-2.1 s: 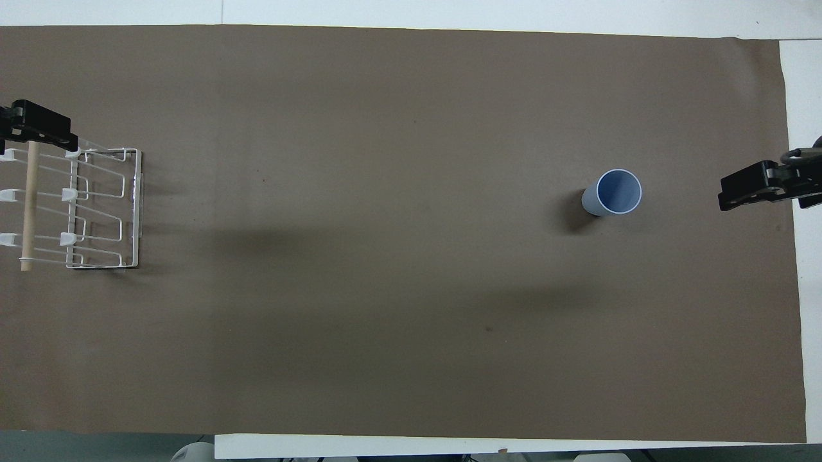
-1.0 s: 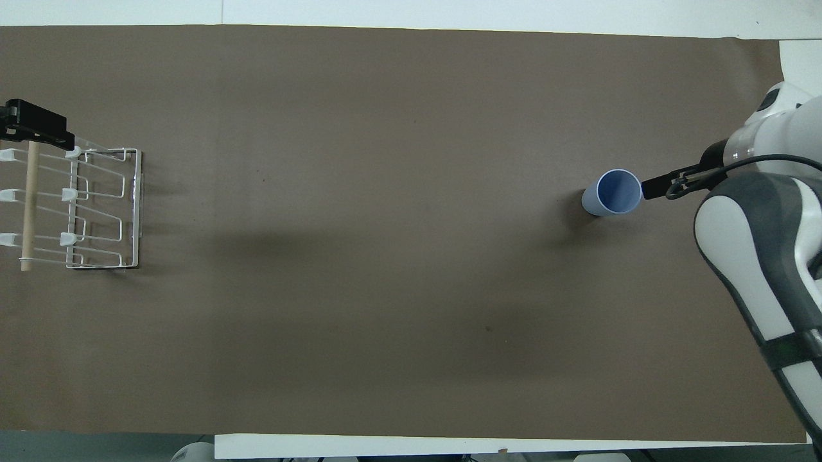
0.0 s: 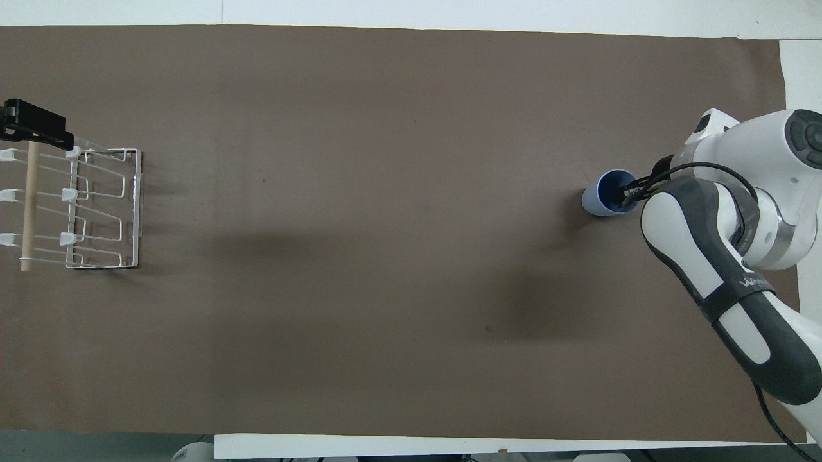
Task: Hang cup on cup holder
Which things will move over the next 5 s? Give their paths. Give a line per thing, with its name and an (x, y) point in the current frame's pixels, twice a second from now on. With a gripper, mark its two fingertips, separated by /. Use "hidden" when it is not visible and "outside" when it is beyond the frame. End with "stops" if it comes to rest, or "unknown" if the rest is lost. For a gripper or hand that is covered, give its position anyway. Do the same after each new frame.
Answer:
light blue cup: (610, 193) (605, 195) (516, 191) (406, 180) (342, 173) (329, 182) (331, 190) stops
robot's left gripper: (64, 141)/outside (64, 141)/outside (64, 142)/outside (55, 144)/outside (66, 154)/outside (215, 133)/(174, 182) (284, 123)/(274, 189) (305, 149)/(295, 212) (315, 160)/(304, 222) (320, 167)/(313, 215) (319, 167)/(312, 215)
robot's right gripper: (638, 190)/(613, 197) (625, 193)/(623, 194) (539, 191)/(538, 191) (405, 196)/(403, 195) (353, 185)/(353, 184) (340, 204)/(339, 202) (342, 209)/(341, 207) stops

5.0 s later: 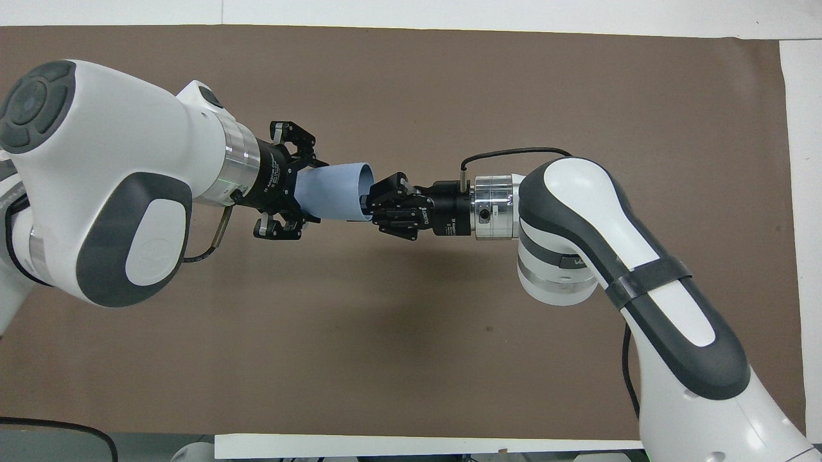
light blue cup: (333, 193) (309, 196) (201, 182) (92, 152) (14, 106) (27, 113) (39, 123) (47, 130) (50, 130) hidden (99, 154)
robot's left gripper: (319, 167)/(312, 215) (302, 172)/(295, 219) (182, 159)/(174, 204) (49, 115)/(30, 162) (24, 91)/outside (47, 96)/(10, 128) (55, 112)/(19, 142) (61, 113)/(24, 142) (66, 111)/(25, 144) (70, 107)/(27, 146) (64, 80)/(19, 125)
robot's right gripper: (345, 213)/(342, 207) (419, 223)/(395, 202) (598, 200)/(556, 200) (752, 182)/(689, 190) outside/(761, 201) outside/(759, 208) outside/(767, 210) stops

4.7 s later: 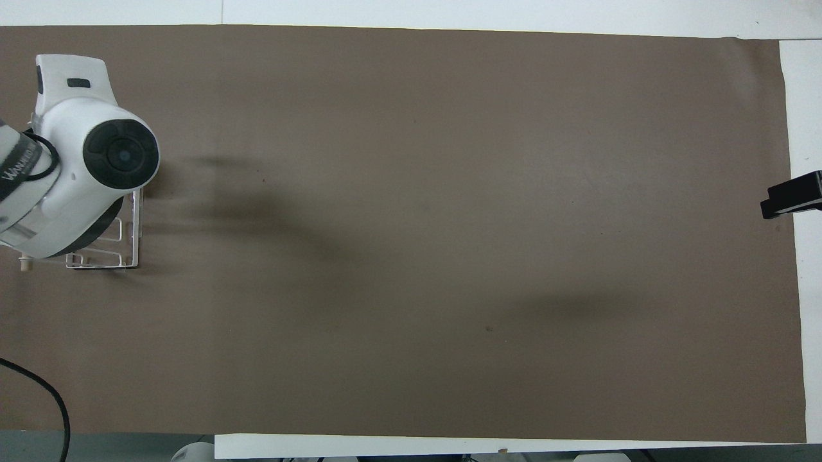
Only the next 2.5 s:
robot's left gripper: (67, 95)/(23, 136) (57, 87)/(5, 132) (77, 151)/(5, 170) (72, 176)/outside (78, 157)/(8, 158) (68, 142)/outside

